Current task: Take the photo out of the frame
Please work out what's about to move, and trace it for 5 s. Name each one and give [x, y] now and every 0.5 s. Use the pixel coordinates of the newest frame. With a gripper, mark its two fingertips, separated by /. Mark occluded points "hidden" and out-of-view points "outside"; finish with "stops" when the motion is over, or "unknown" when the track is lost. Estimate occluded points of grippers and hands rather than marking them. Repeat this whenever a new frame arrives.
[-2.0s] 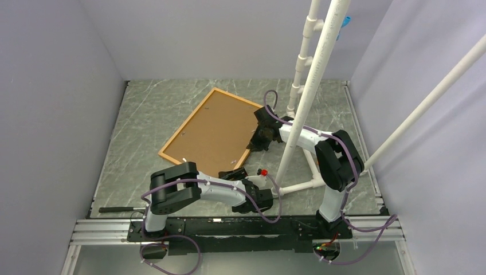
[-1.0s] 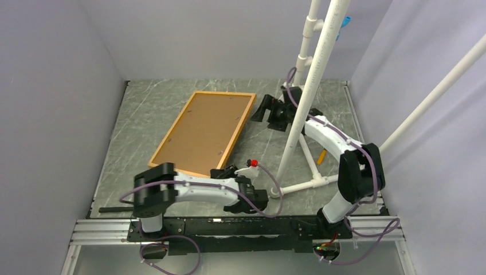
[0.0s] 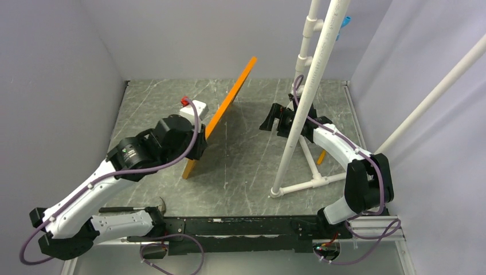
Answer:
orange picture frame: [219, 118] [215, 115] [218, 113] [222, 113] [231, 118] [238, 124] [242, 128] [247, 130] stops
sunset photo: hidden [216, 116] [218, 114] [222, 114] [231, 119] [238, 125] [242, 129] [247, 131] stops
robot's left gripper: [202, 142]/[207, 144] [194, 131]/[199, 131] [186, 126]/[189, 125] [189, 135]/[191, 133] [207, 154]/[208, 152] [222, 165]/[223, 163] [230, 175]/[231, 173] [230, 176]/[234, 173] [217, 175]/[227, 170] [218, 166]/[225, 163] [219, 167]/[225, 164]
robot's right gripper: [261, 127]/[277, 133] [262, 131]/[279, 137] [263, 133]/[280, 139] [265, 133]/[282, 139] [267, 137]/[284, 143] [274, 140]/[292, 144] [276, 141]/[294, 143] [277, 140]/[294, 141] [277, 133]/[290, 133] [281, 133]/[290, 134] [285, 135]/[290, 135]

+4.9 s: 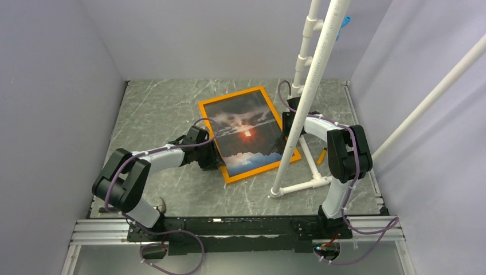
orange picture frame: [247, 131] [248, 126] [247, 125] [246, 126] [250, 124] [250, 122] [249, 122] [248, 123] [246, 126] [242, 125] [238, 122]
robot's left gripper: [218, 167]/[225, 164] [219, 167]/[226, 164] [219, 168]/[227, 164] [219, 168]/[224, 165] [219, 159]/[223, 156] [221, 150]/[224, 148] [219, 154]/[222, 151] [217, 156]/[220, 154] [214, 162]/[217, 159] [213, 165]/[216, 162] [208, 161]/[211, 158]
robot's right gripper: [284, 135]/[290, 135] [287, 133]/[289, 133] [286, 131]/[288, 130] [285, 132]/[287, 132] [281, 131]/[291, 131] [283, 131]/[296, 134] [283, 138]/[291, 140] [283, 137]/[286, 137] [283, 134]/[286, 135] [279, 125]/[282, 125] [276, 123]/[279, 123]

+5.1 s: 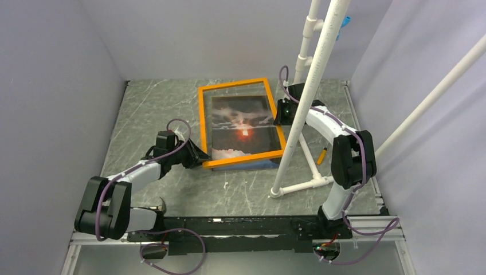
orange picture frame: [238, 122] [226, 121] [209, 122] [208, 124] [208, 124] [209, 123] [209, 122] [185, 126] [165, 128] stops
robot's left gripper: [207, 160]/[210, 158] [191, 160]/[194, 157] [175, 158]/[178, 154] [168, 155]/[178, 146] [228, 137]/[239, 134] [244, 138]/[253, 136] [244, 139]/[248, 138] [219, 136]/[223, 135] [197, 144]/[201, 143] [195, 147]/[201, 146] [211, 142]/[220, 140]
robot's right gripper: [276, 123]/[279, 123] [263, 122]/[265, 122] [251, 123]/[252, 123] [262, 134]/[269, 135] [272, 141]/[276, 142] [273, 140]/[276, 141] [273, 140]/[275, 141] [272, 140]/[275, 141] [272, 140]/[275, 141] [272, 139]/[277, 140] [282, 141]/[290, 144]

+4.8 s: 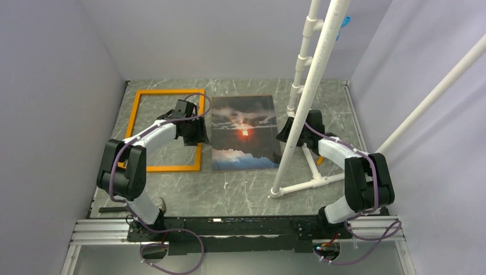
robot's left gripper: [199, 144]/[209, 142] [227, 149]/[236, 147] [228, 150]/[236, 147] [229, 149]/[237, 146] [230, 148]/[237, 145] [226, 147]/[236, 143] [218, 145]/[229, 141] [209, 148]/[223, 144] [210, 157]/[223, 152] stops
robot's right gripper: [277, 137]/[286, 140] [281, 144]/[288, 147] [281, 150]/[288, 153] [281, 163]/[287, 167] [280, 164]/[287, 168] [280, 158]/[286, 162] [281, 161]/[288, 165] [280, 157]/[286, 160] [278, 153]/[281, 155] stops

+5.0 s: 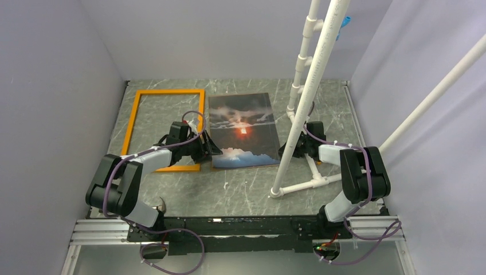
robot's left gripper: [213, 158]/[222, 152] [217, 154]/[219, 153] [219, 153]/[219, 153] [218, 157]/[223, 152] [216, 158]/[224, 151] [214, 164]/[221, 157] [218, 167]/[225, 160] [213, 163]/[224, 157] [210, 164]/[222, 159] [210, 163]/[222, 158] [206, 161]/[219, 156]
robot's right gripper: [279, 151]/[282, 152] [280, 148]/[285, 150] [280, 149]/[287, 153] [282, 149]/[289, 153] [282, 150]/[289, 153] [283, 149]/[288, 152] [282, 149]/[288, 152] [280, 149]/[286, 152] [278, 141]/[284, 144] [276, 132]/[282, 135] [280, 134]/[287, 138]

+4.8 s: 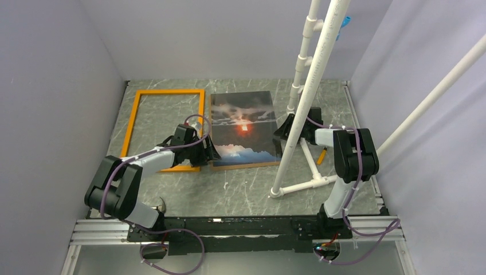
robot's left gripper: [208, 163]/[220, 158] [213, 149]/[224, 145] [216, 153]/[223, 150] [217, 152]/[223, 149] [217, 152]/[223, 149] [217, 152]/[223, 149] [217, 153]/[222, 150] [218, 154]/[223, 151] [215, 153]/[225, 149] stops
robot's right gripper: [275, 133]/[281, 136] [282, 151]/[286, 154] [281, 154]/[284, 156] [281, 156]/[283, 157] [280, 156]/[280, 156] [282, 153]/[282, 153] [281, 149]/[281, 149] [284, 138]/[284, 138] [286, 143]/[290, 146] [281, 132]/[287, 137] [277, 121]/[280, 126]

